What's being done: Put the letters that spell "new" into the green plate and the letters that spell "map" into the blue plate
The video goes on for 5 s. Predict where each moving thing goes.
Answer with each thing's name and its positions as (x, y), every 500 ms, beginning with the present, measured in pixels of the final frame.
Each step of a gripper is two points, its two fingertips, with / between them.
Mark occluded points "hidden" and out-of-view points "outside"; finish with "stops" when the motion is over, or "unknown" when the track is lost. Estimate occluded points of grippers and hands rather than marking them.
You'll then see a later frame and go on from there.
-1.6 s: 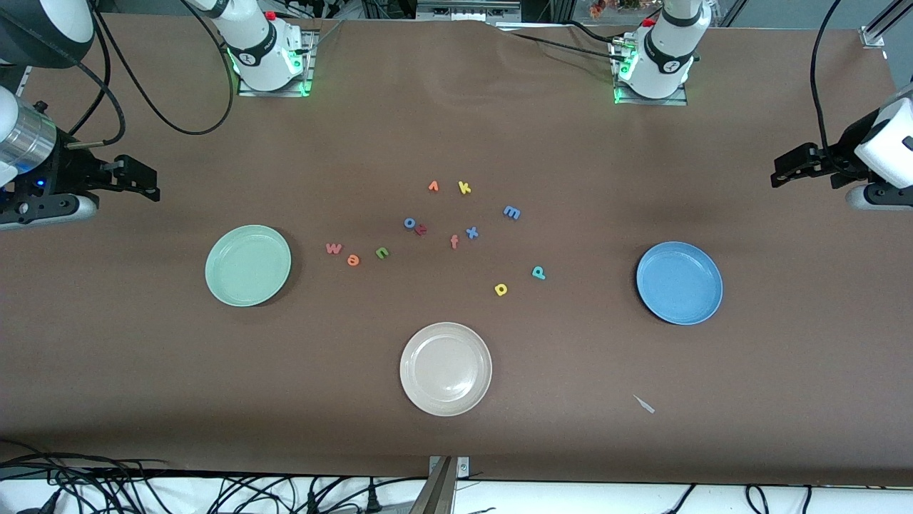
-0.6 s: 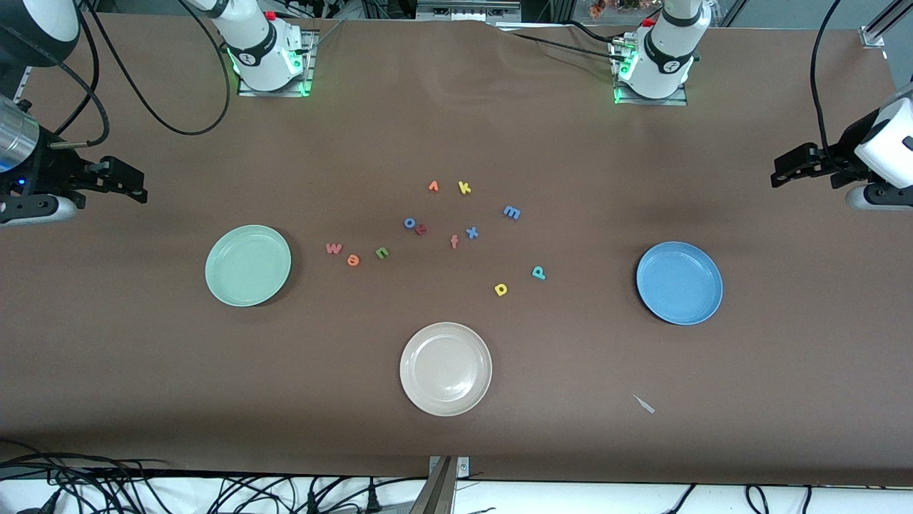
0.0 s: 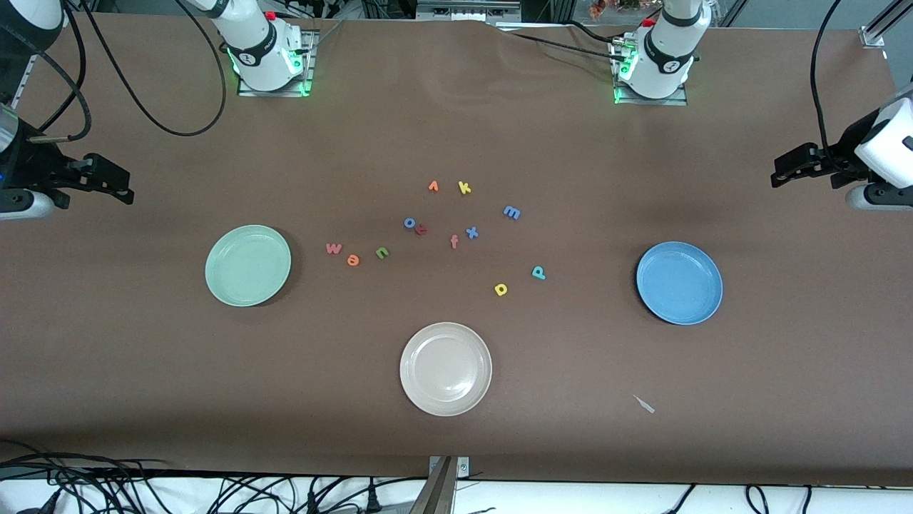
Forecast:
robot's right gripper: (71, 203)/(129, 199) (59, 202)/(120, 199) (54, 202)/(115, 199) (53, 202)/(114, 199) (53, 202)/(114, 199) (54, 202)/(115, 199) (55, 202)/(117, 199) (56, 202)/(117, 199) (57, 200)/(118, 198) (58, 199)/(118, 197) (68, 181)/(126, 178)

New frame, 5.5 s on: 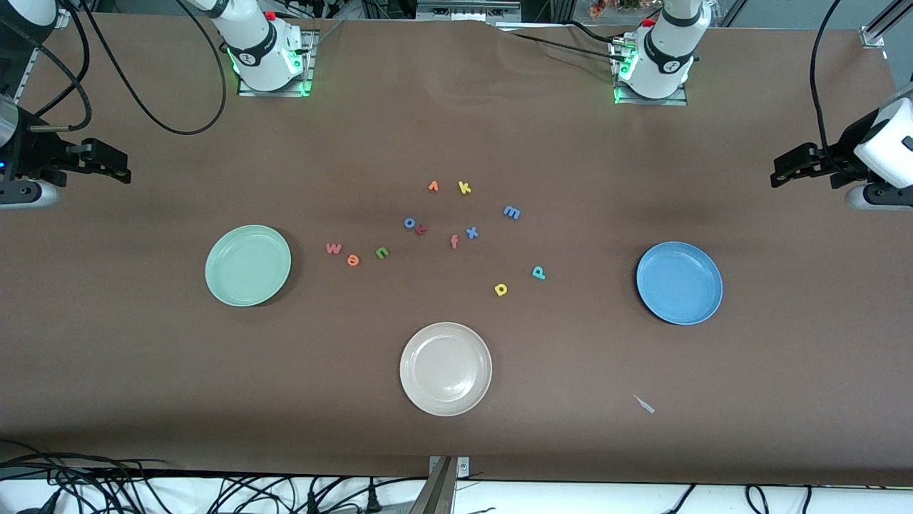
robot's left gripper: (774, 181)/(830, 182) (774, 181)/(830, 182) (774, 181)/(830, 182) (774, 182)/(830, 182) (741, 200)/(791, 202) (628, 220)/(675, 225) (547, 249)/(587, 242) (520, 274)/(547, 251) (535, 286)/(552, 262) (533, 286)/(545, 264) (533, 282)/(538, 272)
robot's right gripper: (68, 181)/(127, 178) (70, 181)/(128, 178) (72, 181)/(131, 178) (74, 186)/(133, 182) (82, 188)/(138, 183) (89, 189)/(144, 183) (107, 198)/(161, 191) (151, 220)/(201, 212) (232, 234)/(277, 231) (282, 232)/(320, 236) (298, 240)/(333, 246)

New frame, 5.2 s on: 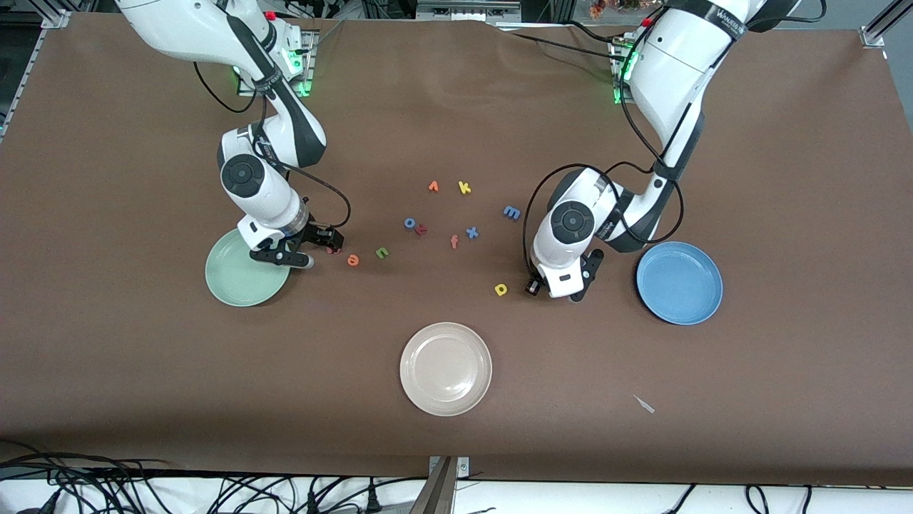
red letter w: (334, 248) (334, 248) (334, 248) (334, 248) hidden hidden hidden (248, 274) hidden (248, 274) (248, 274)
robot's left gripper: (535, 283)/(540, 273) (577, 283)/(586, 275) (650, 279)/(663, 278) (667, 275)/(685, 278) (594, 280)/(633, 275) (523, 289)/(556, 271) (489, 290)/(516, 268) (489, 291)/(507, 276) (495, 291)/(504, 285) (547, 282)/(557, 278) (632, 277)/(644, 277)
robot's right gripper: (300, 244)/(334, 249) (306, 247)/(340, 251) (313, 248)/(346, 251) (317, 249)/(342, 251) (323, 251)/(339, 253) (319, 255)/(333, 256) (258, 270)/(274, 268) (231, 272)/(253, 269) (267, 264)/(294, 264) (316, 249)/(341, 254) (329, 253)/(354, 259)

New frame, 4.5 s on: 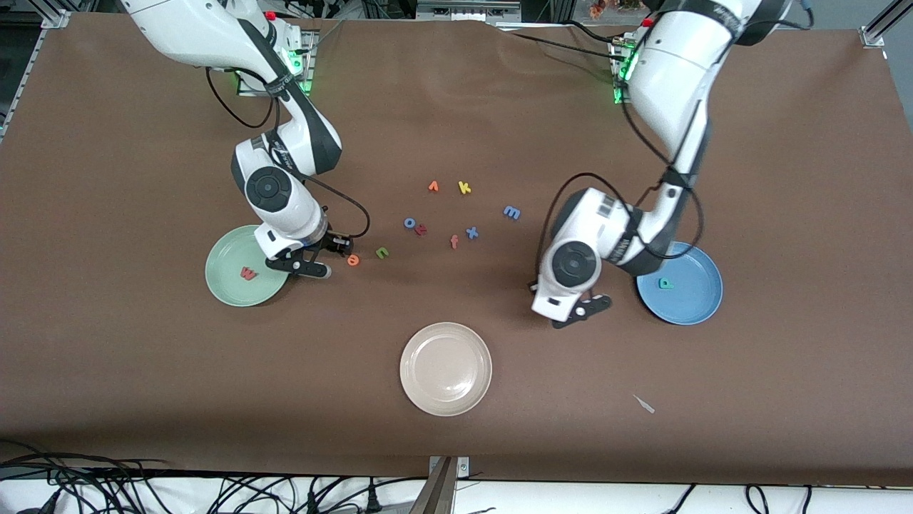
orange letter e: (352, 260) (352, 260) (352, 260) (352, 260) (352, 260) hidden hidden hidden hidden (250, 263) (250, 263)
blue letter m: (511, 213) (511, 213) (511, 213) (511, 213) (511, 213) hidden hidden hidden hidden (536, 230) (536, 230)
robot's left gripper: (554, 281)/(564, 276) (638, 276)/(650, 277) (670, 269)/(683, 270) (642, 264)/(679, 257) (561, 248)/(590, 224) (513, 230)/(531, 201) (506, 224)/(518, 194) (507, 221)/(513, 207) (518, 225)/(523, 214) (563, 236)/(566, 232) (586, 241)/(587, 239)
robot's right gripper: (317, 249)/(343, 254) (330, 253)/(355, 259) (337, 254)/(361, 260) (344, 256)/(363, 261) (344, 257)/(362, 262) (345, 259)/(358, 263) (320, 268)/(331, 270) (242, 262)/(254, 263) (252, 244)/(274, 246) (315, 245)/(340, 251) (364, 245)/(386, 254)

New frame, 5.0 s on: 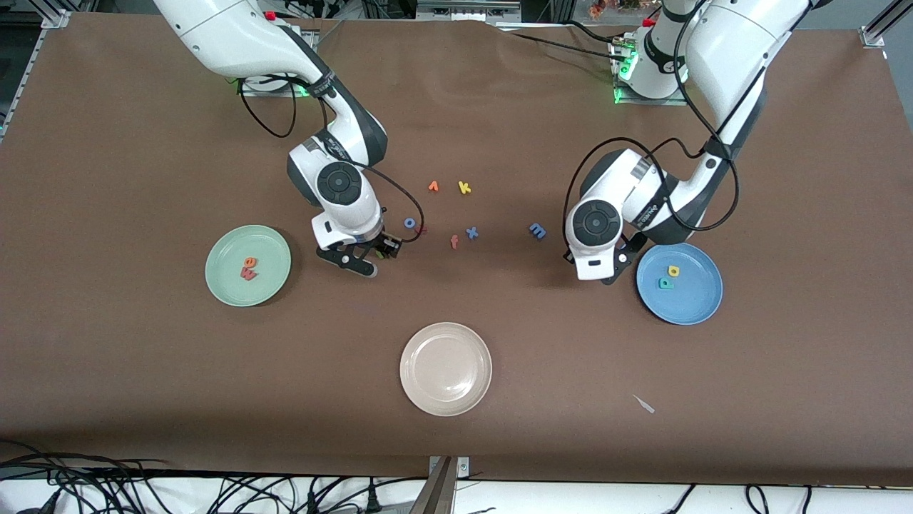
green letter n: (382, 253) hidden hidden hidden hidden hidden (265, 261) stops
blue letter m: (536, 230) hidden hidden hidden hidden hidden hidden hidden hidden hidden (688, 266)
robot's left gripper: (583, 241)/(586, 237) (526, 241)/(549, 221) (521, 233)/(544, 213) (525, 232)/(545, 214) (525, 231)/(538, 220) (528, 230)/(535, 224) (528, 230)/(535, 224) (546, 237)/(554, 230) (610, 254)/(619, 248) (672, 265)/(686, 264) (698, 273)/(743, 271)
robot's right gripper: (365, 246)/(387, 255) (367, 250)/(389, 260) (372, 252)/(392, 261) (377, 255)/(389, 260) (356, 261)/(366, 264) (256, 267)/(268, 268) (239, 248)/(264, 251) (223, 241)/(260, 246) (169, 203)/(219, 203) (124, 171)/(178, 172) (120, 174)/(173, 176)

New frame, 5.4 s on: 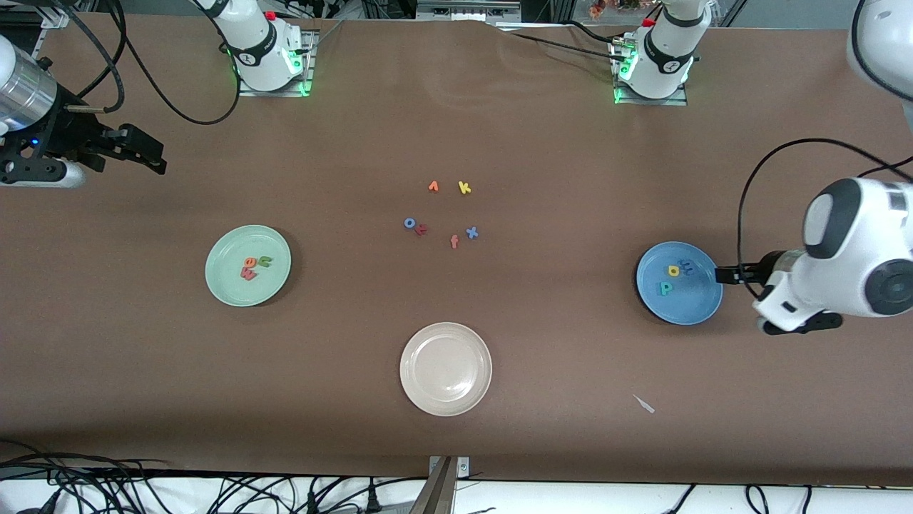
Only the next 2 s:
robot's left gripper: (723, 270)/(768, 265) (766, 243)/(814, 229) (773, 196)/(827, 188) stops

